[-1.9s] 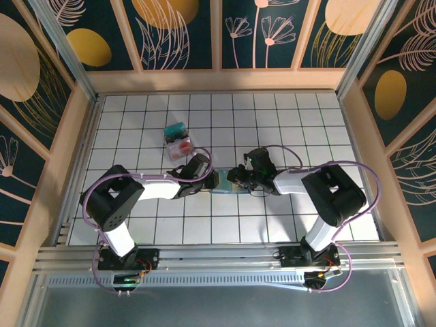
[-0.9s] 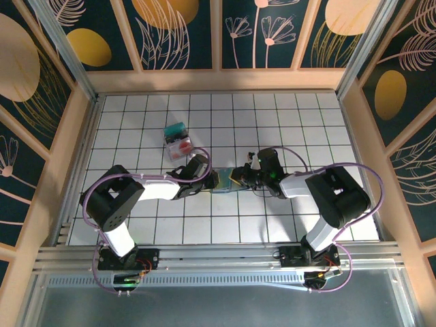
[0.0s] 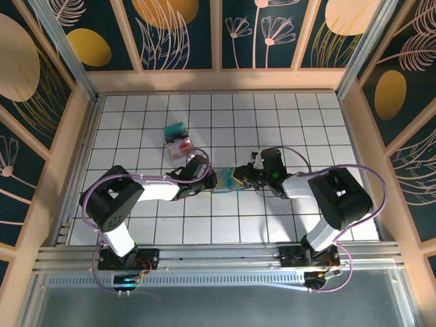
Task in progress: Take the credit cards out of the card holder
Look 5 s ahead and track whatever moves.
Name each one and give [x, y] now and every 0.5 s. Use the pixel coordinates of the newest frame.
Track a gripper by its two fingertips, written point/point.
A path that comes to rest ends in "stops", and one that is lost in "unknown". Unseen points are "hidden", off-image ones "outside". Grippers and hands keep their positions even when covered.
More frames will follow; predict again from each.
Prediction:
teal credit card: [228, 178] [232, 176] [238, 170] [242, 160] [239, 150] [234, 146] [224, 138] [202, 125] [185, 119] hidden [176, 128]
robot's left gripper: [215, 178]/[216, 177] [214, 177]/[216, 177] [210, 177]/[215, 176] [209, 161]/[221, 158] [218, 147]/[230, 145] [227, 143]/[233, 142] [229, 141]/[229, 141] [196, 121]/[196, 121] [179, 114]/[179, 114] [177, 122]/[177, 122] [173, 122]/[173, 122]
robot's right gripper: [232, 174]/[233, 175] [235, 175]/[235, 175] [243, 169]/[243, 169] [248, 158]/[248, 158] [245, 148]/[245, 148] [240, 145]/[240, 145] [239, 146]/[239, 146] [248, 145]/[255, 147] [255, 146]/[267, 149] [256, 146]/[272, 151] [257, 145]/[275, 151]

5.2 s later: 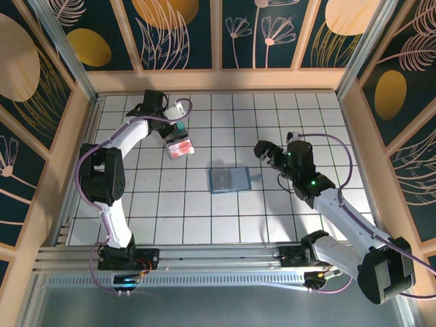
clear card stand with cards: [178, 142] [178, 140] [182, 143] [187, 145] stops
robot's left gripper: [174, 123]/[174, 123] [176, 128]/[176, 128] [181, 130]/[181, 130] [184, 127]/[186, 131] [176, 120]/[180, 125] [155, 103]/[179, 112] [137, 137]/[160, 133] stops
robot's right gripper: [258, 145]/[275, 152] [258, 145]/[276, 152] [258, 145]/[276, 152] [258, 145]/[276, 152] [256, 147]/[272, 152] [238, 161]/[251, 162] [220, 176]/[227, 174] [216, 181]/[227, 178] [215, 183]/[227, 180] [217, 182]/[223, 180] [220, 175]/[228, 173]

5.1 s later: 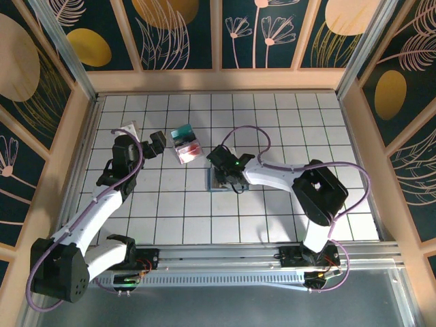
robot's left gripper: [136, 139]/[158, 131] [139, 138]/[162, 132] [172, 152]/[195, 152] [182, 169]/[205, 168] [184, 172]/[206, 171] [187, 176]/[210, 176] stops
robot's right gripper: [222, 175]/[230, 173] [237, 175]/[245, 174] [248, 177]/[255, 177] [240, 168]/[247, 168] [229, 170]/[235, 170] [226, 170]/[230, 170] [225, 173]/[229, 174] [225, 177]/[229, 178] [224, 178]/[227, 178] [226, 178]/[226, 178] [228, 176]/[228, 176]

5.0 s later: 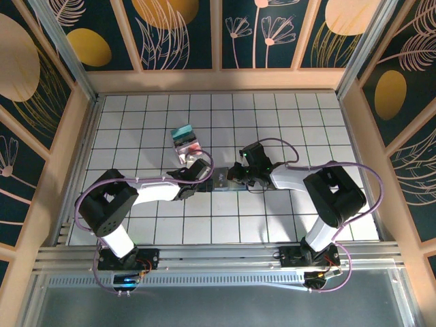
robot's left gripper: [187, 177]/[210, 178] [187, 177]/[210, 178] [187, 177]/[210, 178] [192, 168]/[215, 168] [194, 173]/[216, 174] stops

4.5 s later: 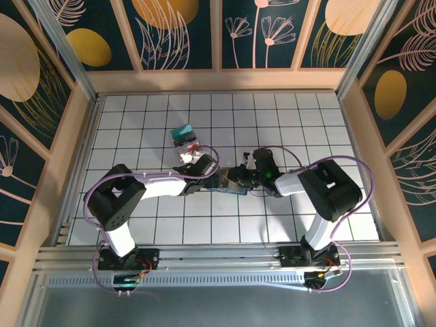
black credit card: [223, 178] [228, 177] [232, 176] [235, 168] [238, 160] [240, 151] [231, 146] [226, 146] [225, 145] [202, 131] [186, 134]
robot's left gripper: [194, 174]/[217, 175] [193, 174]/[216, 175] [192, 175]/[215, 175] [189, 175]/[212, 175] [191, 159]/[215, 156] [197, 149]/[214, 145] [214, 148]/[225, 147] [221, 146]/[226, 146] [221, 143]/[221, 143] [200, 130]/[200, 130] [185, 120]/[185, 120]
robot's right gripper: [226, 176]/[227, 176] [230, 174]/[231, 175] [236, 174]/[236, 174] [243, 171]/[243, 171] [246, 164]/[246, 164] [245, 150]/[245, 150] [236, 146]/[236, 146] [231, 145]/[231, 145] [230, 145]/[231, 145] [238, 143]/[243, 143] [245, 147]/[258, 150]

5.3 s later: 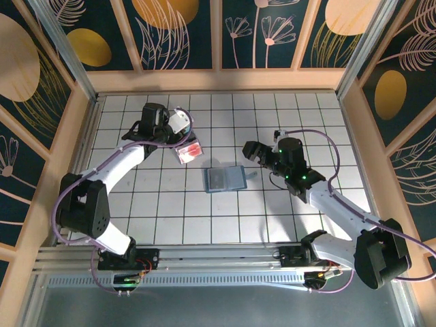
robot's left gripper: [183, 125]/[183, 125] [187, 131]/[187, 131] [186, 135]/[186, 135] [185, 135]/[185, 136] [183, 132]/[185, 135] [174, 114]/[186, 126] [145, 119]/[171, 123] [135, 140]/[158, 133] stops
robot's right gripper: [245, 146]/[263, 151] [247, 146]/[266, 152] [247, 147]/[266, 154] [246, 149]/[265, 155] [245, 149]/[264, 155] [231, 153]/[246, 154] [217, 172]/[227, 170] [209, 179]/[219, 175] [209, 183]/[221, 179] [212, 183]/[219, 180] [218, 182]/[220, 181]

